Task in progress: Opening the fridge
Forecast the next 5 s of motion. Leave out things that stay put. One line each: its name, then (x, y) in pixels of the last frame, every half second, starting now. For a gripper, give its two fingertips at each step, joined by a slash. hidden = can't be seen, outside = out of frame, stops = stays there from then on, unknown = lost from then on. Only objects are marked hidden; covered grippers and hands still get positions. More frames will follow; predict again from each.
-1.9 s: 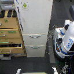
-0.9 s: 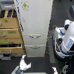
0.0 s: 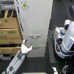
robot's right gripper: (27, 40)/(31, 45) (25, 37)/(29, 40) (23, 33)/(28, 35) (20, 25)/(25, 26) (21, 23)/(26, 24) (20, 20)/(25, 21) (18, 21)/(23, 22) (17, 23)/(21, 24) (18, 23)/(22, 24) (21, 24)/(22, 25) (21, 24)/(22, 24)

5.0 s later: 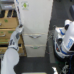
white fridge door: (34, 16) (34, 16) (33, 17) (33, 20) (35, 23) (39, 25) (44, 27) (49, 28) (54, 29) (59, 26) (62, 23)
robot's right gripper: (21, 24)/(22, 24) (20, 25)/(21, 26) (20, 32)/(21, 32) (8, 35)/(10, 37) outside outside (9, 42)/(12, 46) (23, 33)/(26, 37) (36, 25)/(40, 28) (52, 21)/(57, 26) outside

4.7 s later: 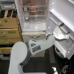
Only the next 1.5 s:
white fridge door: (62, 24) (63, 22) (64, 21) (65, 20)
robot's right gripper: (60, 24)/(65, 30) outside (58, 36)/(64, 44) (37, 40)/(42, 46)

